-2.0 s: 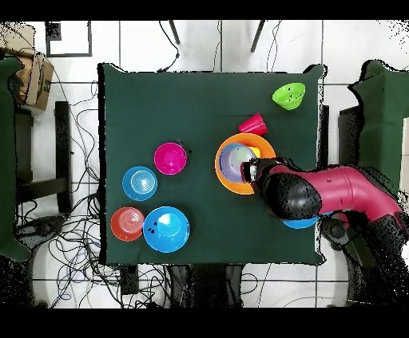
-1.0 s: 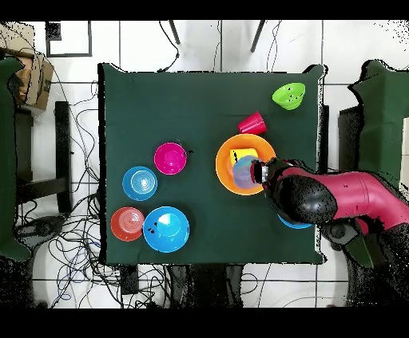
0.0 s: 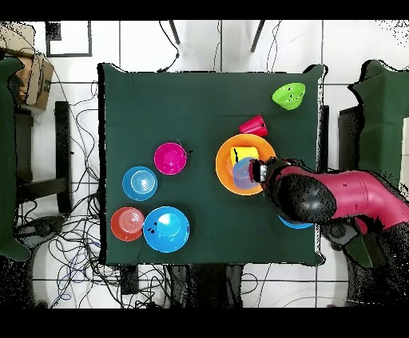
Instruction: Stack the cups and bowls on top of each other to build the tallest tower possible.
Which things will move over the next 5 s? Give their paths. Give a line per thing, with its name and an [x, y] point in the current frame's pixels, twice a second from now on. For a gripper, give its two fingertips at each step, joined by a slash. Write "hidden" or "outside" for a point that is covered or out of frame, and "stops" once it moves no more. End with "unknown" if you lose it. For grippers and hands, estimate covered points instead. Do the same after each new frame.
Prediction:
gripper: [256, 160]/[270, 158] [263, 165]/[277, 164] [270, 172]/[284, 172] [267, 173]/[280, 172] [256, 174]/[269, 173] [253, 177]/[265, 176] [256, 184]/[269, 184] [272, 193]/[285, 194] [266, 196]/[279, 197] [262, 198]/[275, 199] [265, 201]/[277, 202]

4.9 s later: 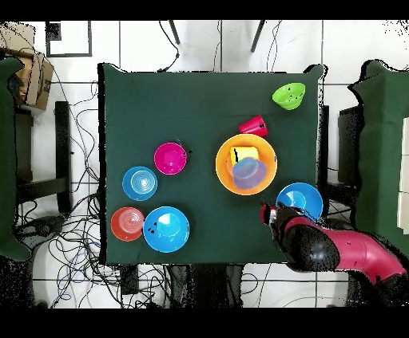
gripper: [265, 201]/[277, 202] [264, 199]/[276, 199] [263, 197]/[275, 197] [263, 194]/[276, 194] [268, 189]/[280, 189] [271, 188]/[283, 188] [265, 183]/[278, 182] [246, 173]/[258, 170] [242, 172]/[254, 170] [245, 174]/[256, 171] [261, 172]/[274, 171]

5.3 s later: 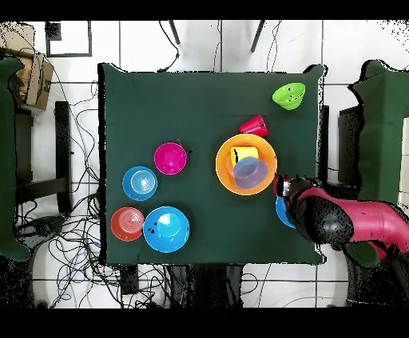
gripper: [279, 174]/[292, 174] [286, 174]/[300, 174] [276, 173]/[289, 172] [269, 183]/[283, 182] [266, 201]/[279, 200] [269, 204]/[282, 204] [277, 206]/[290, 206] [277, 205]/[290, 205] [274, 202]/[287, 200] [264, 196]/[276, 194] [260, 196]/[272, 194]

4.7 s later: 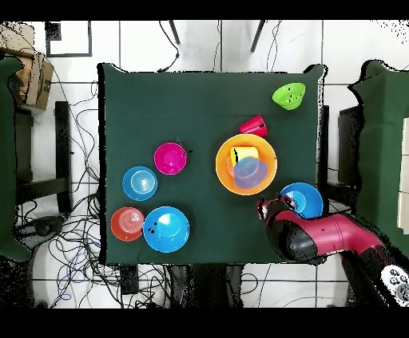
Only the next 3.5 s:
gripper: [262, 196]/[274, 193] [260, 197]/[272, 195] [264, 198]/[276, 196] [288, 202]/[301, 202] [281, 200]/[293, 199] [264, 196]/[277, 194] [262, 196]/[274, 194] [271, 201]/[284, 200]

